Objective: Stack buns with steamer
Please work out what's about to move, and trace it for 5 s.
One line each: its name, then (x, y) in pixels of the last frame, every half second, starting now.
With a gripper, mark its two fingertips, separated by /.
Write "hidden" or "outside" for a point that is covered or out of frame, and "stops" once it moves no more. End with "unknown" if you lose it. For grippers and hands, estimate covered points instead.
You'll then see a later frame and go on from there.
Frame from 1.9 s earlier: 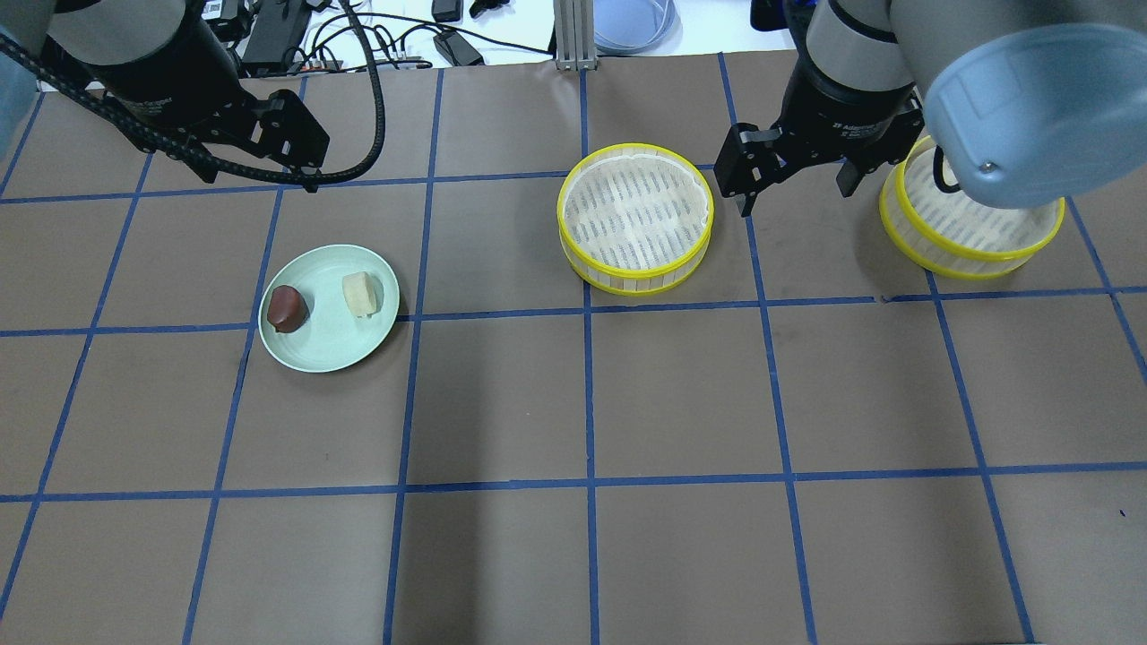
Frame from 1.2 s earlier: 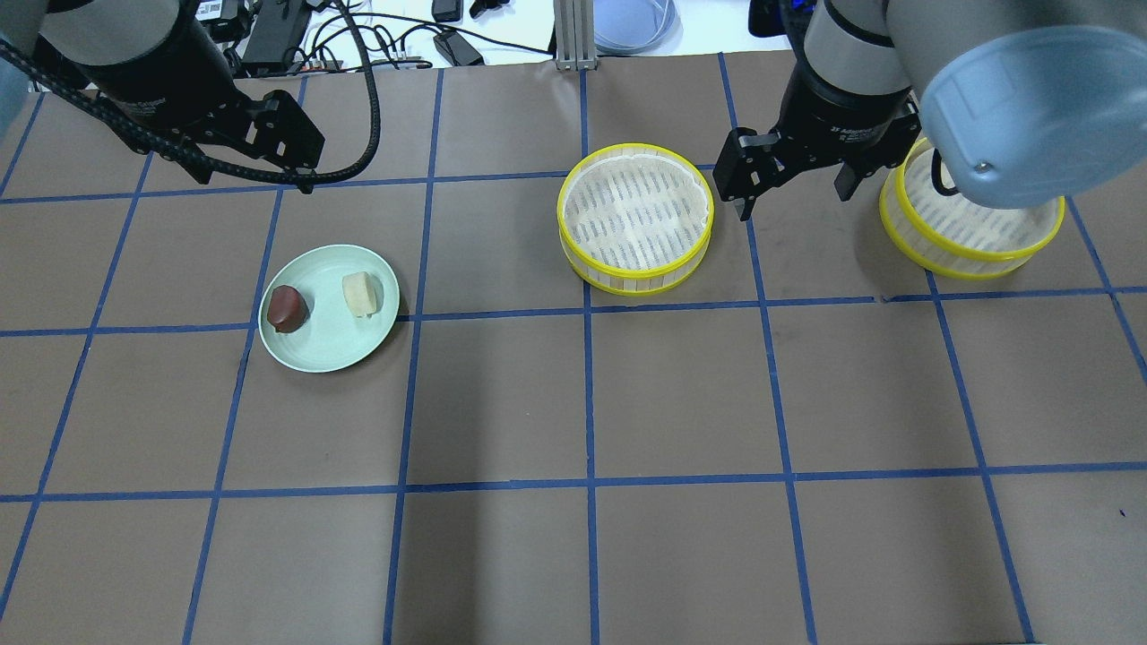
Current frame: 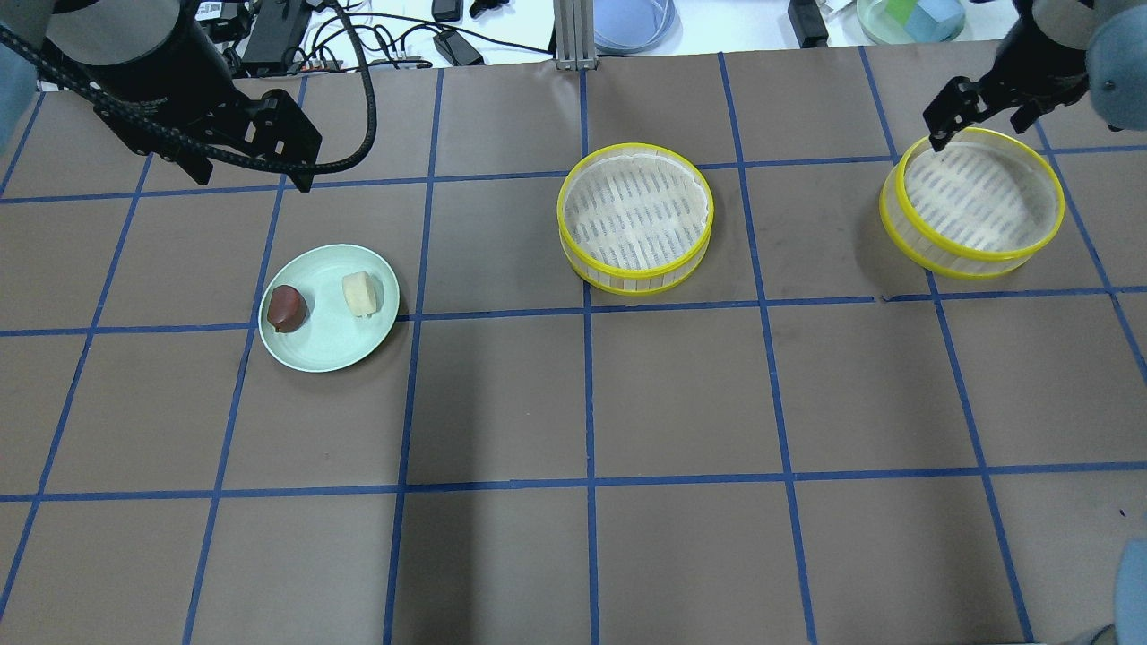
white bun: (360, 294) (360, 294) (360, 294) (360, 294) (360, 294) (360, 293) (361, 256) (404, 206) (513, 190) (571, 204) (579, 215)
yellow-rimmed steamer basket: (971, 202) (971, 202) (971, 202) (971, 202) (975, 210) (981, 222) (992, 212) (1002, 201) (995, 186) (957, 171) (907, 166)
robot's left gripper: (213, 180)/(306, 186) (209, 202)/(299, 205) (216, 232)/(293, 230) (273, 249)/(340, 237) (307, 275)/(367, 262) (326, 295)/(375, 284) (345, 275)/(353, 273) (395, 203)/(401, 200) (518, 185)/(522, 183) (579, 202)/(583, 199) (590, 213)/(599, 206)
robot's right gripper: (938, 144)/(1014, 128) (1013, 151)/(1078, 138) (1024, 186)/(1082, 178) (1027, 200)/(1071, 194) (1035, 205)/(1054, 202) (1046, 206)/(1052, 205) (1062, 195)/(1068, 194) (1074, 184)/(1081, 183) (1074, 167)/(1081, 166) (1035, 157)/(1043, 156) (980, 155)/(988, 154)

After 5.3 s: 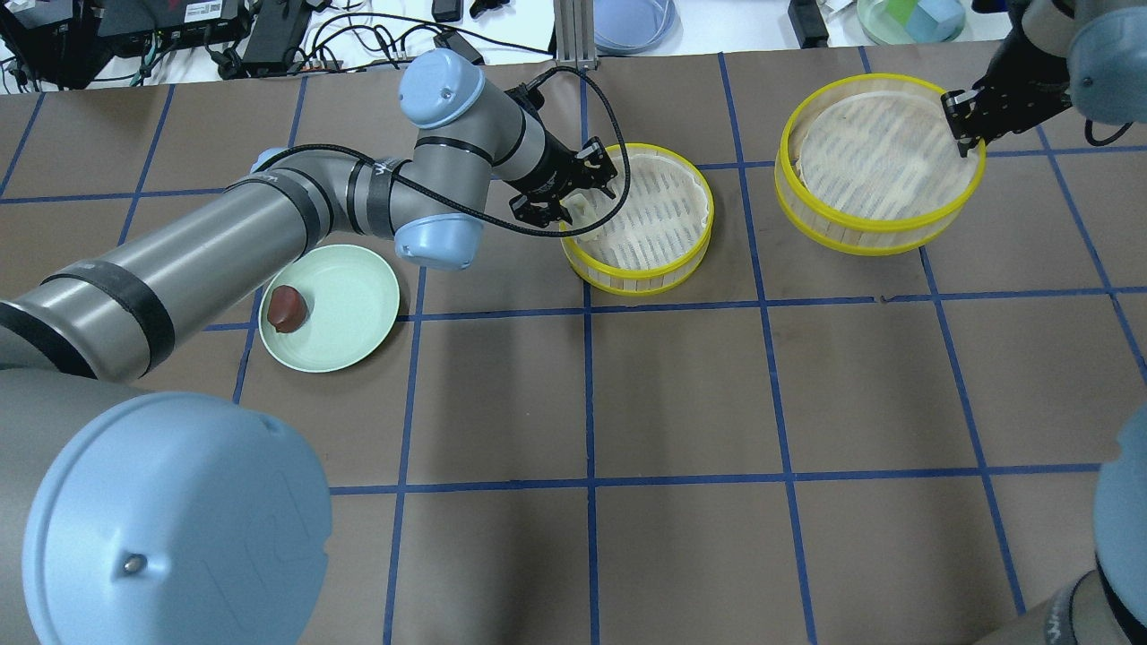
brown bun: (287, 308) (287, 308) (287, 308) (287, 308) (287, 308) (287, 308) (287, 308) (287, 308) (291, 311) (286, 292) (278, 264)
yellow-rimmed steamer basket: (880, 163) (843, 161) (806, 159) (769, 158) (696, 171) (624, 184) (630, 178) (636, 186) stops
robot's left gripper: (578, 217)/(608, 195) (566, 216)/(615, 178) (543, 188)/(595, 150) (392, 159)/(453, 138) (277, 222)/(339, 209) (256, 283)/(316, 274) (261, 300)/(319, 294) (267, 301)/(322, 294) (277, 310)/(319, 305) (292, 303)/(303, 301) (280, 262)/(289, 261)
robot's right gripper: (963, 150)/(971, 149) (954, 145)/(962, 144) (934, 144)/(942, 144) (856, 146)/(863, 145) (750, 175)/(757, 175) (704, 182)/(711, 183) (709, 175)/(715, 175) (713, 184)/(719, 185) (713, 194)/(719, 195) stops

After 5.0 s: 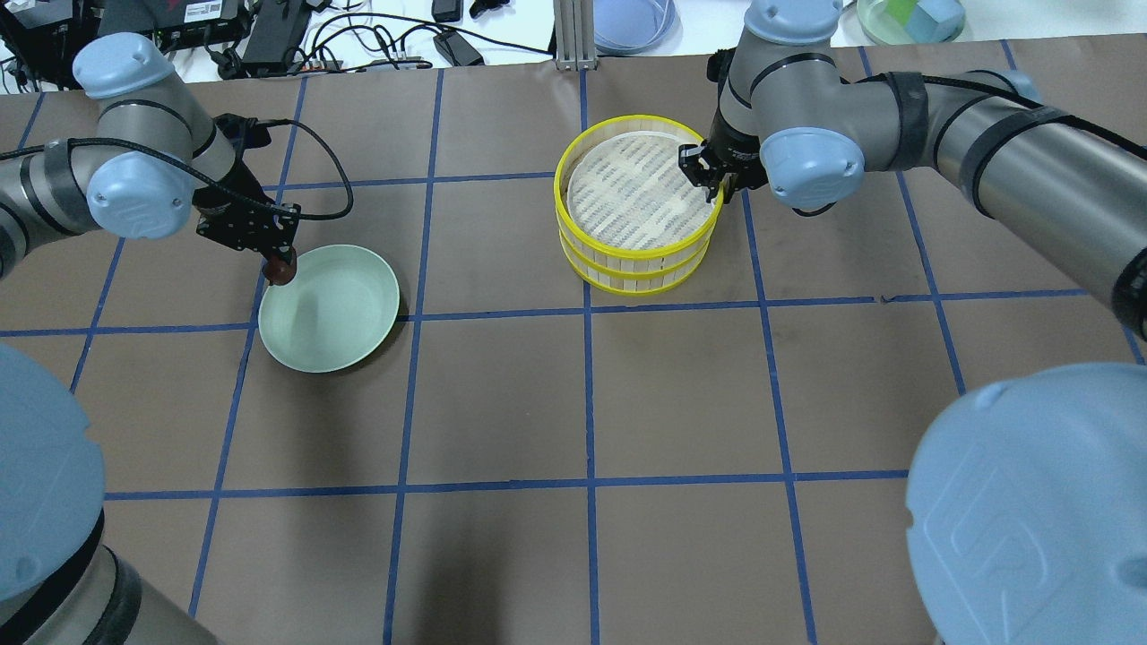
brown bun: (278, 265) (303, 222) (331, 188) (347, 172) (401, 144) (503, 134) (553, 146) (581, 164) (589, 175) stops
robot's left gripper: (280, 263)/(289, 262) (300, 217)/(307, 216) (329, 182)/(336, 180) (340, 168)/(347, 166) (392, 137)/(399, 133) (497, 126)/(503, 121) (561, 143)/(566, 138) (569, 165)/(585, 151) (550, 183)/(599, 137) (533, 178)/(586, 134) (433, 153)/(499, 125)
robot's right gripper: (712, 196)/(724, 197) (707, 190)/(726, 192) (699, 175)/(732, 179) (694, 153)/(762, 161) (725, 168)/(811, 176) (774, 213)/(877, 217) (772, 194)/(875, 195) (764, 177)/(863, 171) stops

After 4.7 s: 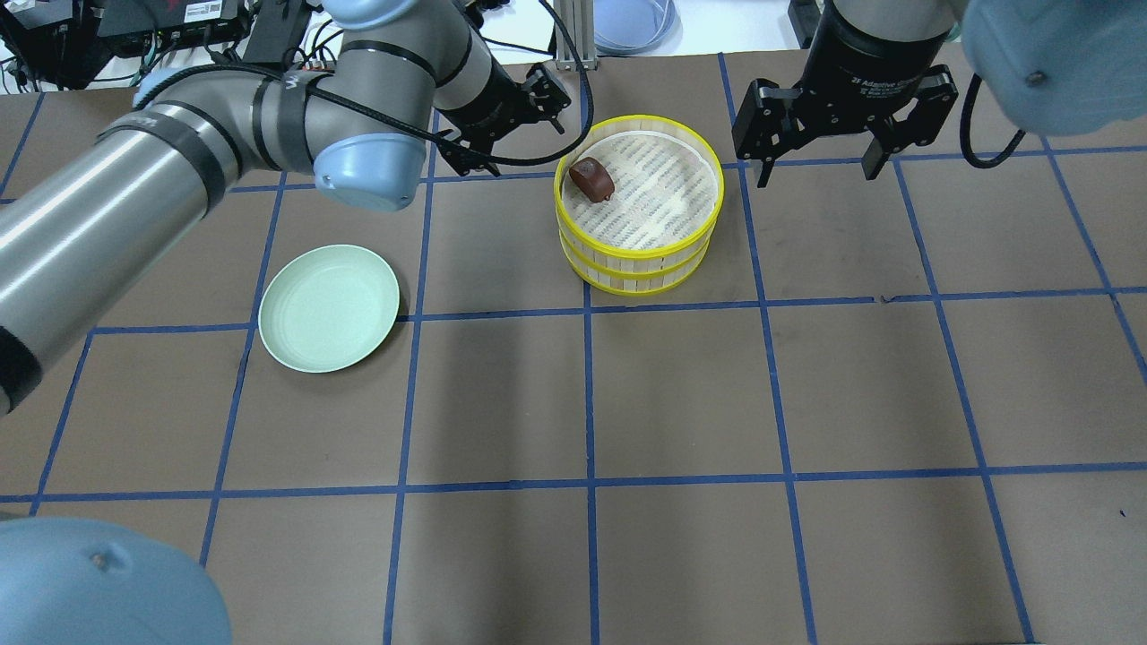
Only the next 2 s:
robot's left gripper: (498, 169)/(556, 129) (383, 146)/(454, 127) (274, 170)/(358, 156) (223, 205)/(317, 193) (192, 228)/(287, 219)

